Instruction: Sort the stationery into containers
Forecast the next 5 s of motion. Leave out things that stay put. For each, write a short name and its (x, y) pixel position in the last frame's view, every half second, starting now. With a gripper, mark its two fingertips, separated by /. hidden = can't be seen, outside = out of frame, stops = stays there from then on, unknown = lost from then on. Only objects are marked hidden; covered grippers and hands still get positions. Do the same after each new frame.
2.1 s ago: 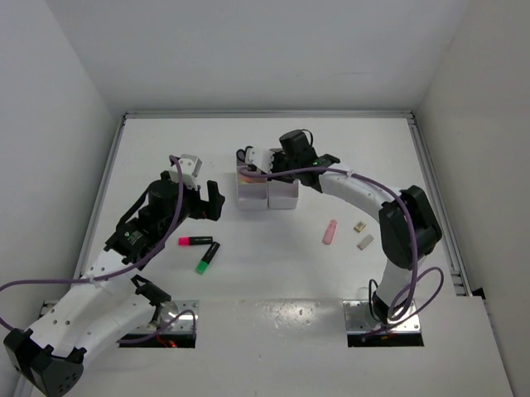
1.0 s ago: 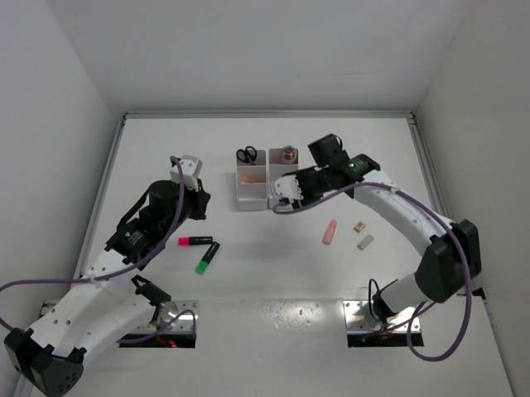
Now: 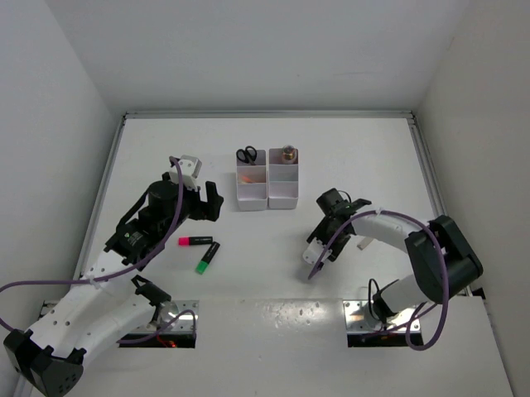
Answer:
pink-capped black highlighter: (195, 241) (195, 241) (195, 241) (195, 241) (195, 241) (195, 241) (195, 241) (195, 241) (200, 222) (206, 201) hidden
robot's left gripper: (196, 190)/(222, 197) (196, 190)/(222, 198) (196, 190)/(222, 198) (196, 190)/(222, 198) (196, 190)/(222, 198) (206, 192)/(207, 193) (189, 228)/(209, 207) (191, 245)/(197, 228) (188, 241)/(191, 232) (195, 209)/(199, 203) (240, 168)/(247, 165)
robot's right gripper: (332, 242)/(321, 233) (324, 229)/(322, 228) (294, 191)/(292, 185) (283, 180)/(283, 174) (278, 176)/(279, 170) (277, 174)/(277, 164) (263, 172)/(280, 147) (280, 168)/(283, 166) (287, 159)/(290, 156) (288, 163)/(298, 154) (300, 159)/(301, 158)

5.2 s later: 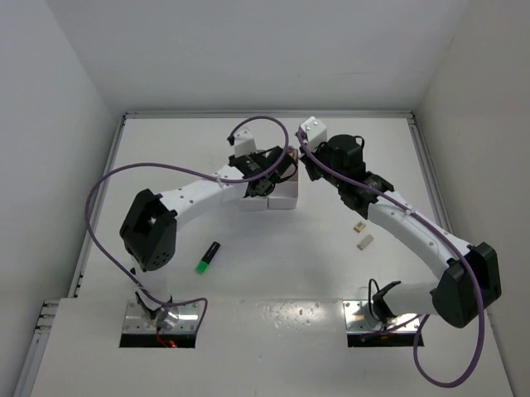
robot's left gripper: (241, 174)/(248, 170) (234, 179)/(240, 173) (239, 180)/(245, 175) (240, 186)/(249, 178) (247, 182)/(254, 175) (217, 183)/(243, 172) (164, 175)/(196, 170) (144, 186)/(176, 177) (138, 188)/(170, 178) stops
robot's right gripper: (301, 157)/(302, 156) (303, 155)/(304, 154) (304, 155)/(305, 154) (307, 153)/(308, 153) (308, 152)/(308, 151) (298, 178)/(308, 165) (259, 258)/(260, 240) (244, 258)/(250, 244) (250, 258)/(256, 244) (251, 250)/(252, 244) (228, 196)/(227, 189)

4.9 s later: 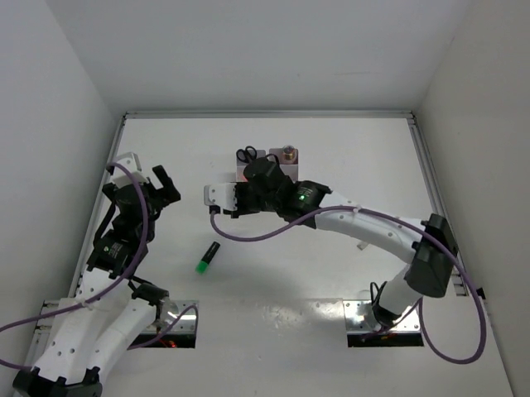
green-capped black highlighter: (208, 257) (208, 257) (208, 257) (208, 257) (208, 257) (208, 257) (208, 257) (208, 258) (214, 261) (223, 240) (240, 190)
robot's left gripper: (137, 189)/(169, 178) (138, 190)/(170, 180) (138, 190)/(170, 180) (139, 190)/(170, 180) (139, 190)/(171, 180) (182, 192)/(203, 190) (211, 233)/(233, 237) (208, 249)/(229, 253) (217, 249)/(221, 249) (224, 226)/(230, 226) (225, 173)/(230, 170)
robot's right gripper: (231, 199)/(231, 192) (232, 187)/(232, 181) (230, 182)/(230, 176) (237, 185)/(237, 178) (243, 193)/(242, 187) (246, 198)/(246, 188) (259, 168)/(268, 152) (284, 173)/(290, 165) (288, 171)/(294, 164) (289, 175)/(295, 168) (294, 177)/(295, 176)

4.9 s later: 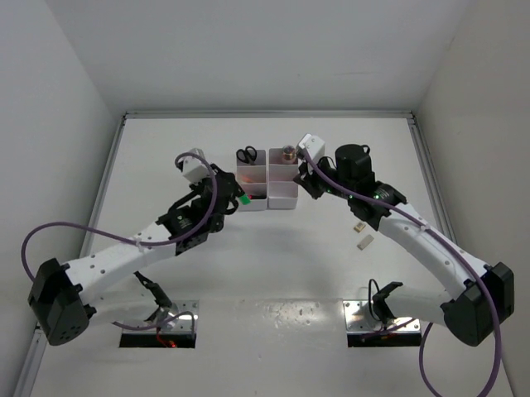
green-capped black highlighter: (238, 192) (250, 180) hidden hidden hidden (252, 194) stops
robot's left gripper: (225, 176)/(231, 173) (233, 163)/(238, 159) (236, 168)/(241, 165) (239, 177)/(244, 173) (233, 185)/(249, 173) (243, 155)/(268, 154) (208, 189)/(236, 196) (209, 192)/(236, 200) stops
robot's right gripper: (294, 178)/(295, 177) (296, 178)/(297, 177) (297, 176)/(298, 175) (300, 174)/(300, 173) (298, 178)/(307, 168) (343, 198)/(353, 181) (355, 229)/(369, 213) (355, 230)/(362, 224) (337, 219)/(342, 215) (289, 191)/(294, 188) (283, 186)/(289, 184)

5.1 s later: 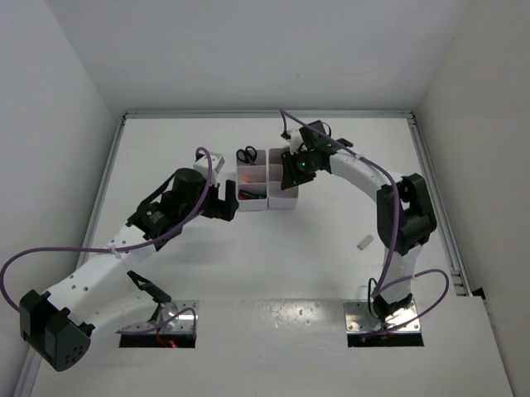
grey-white eraser: (365, 242) (365, 242) (365, 242) (365, 242) hidden hidden (316, 178) (284, 182) (280, 188) (282, 193) hidden
robot's left gripper: (211, 195)/(238, 203) (211, 195)/(238, 203) (220, 198)/(230, 202) (215, 197)/(237, 204) (215, 197)/(237, 204) (215, 197)/(237, 204) (215, 198)/(237, 205) (215, 197)/(237, 205) (215, 197)/(237, 205) (215, 197)/(237, 205) (224, 200)/(224, 200)
robot's right gripper: (283, 187)/(290, 185) (280, 189)/(290, 185) (328, 218)/(328, 214) (369, 245)/(360, 225) (370, 252)/(360, 234) (366, 251)/(364, 248) (318, 188)/(319, 183) (277, 179)/(278, 176) (275, 184)/(276, 181) (279, 187)/(283, 177) (295, 172)/(310, 153)

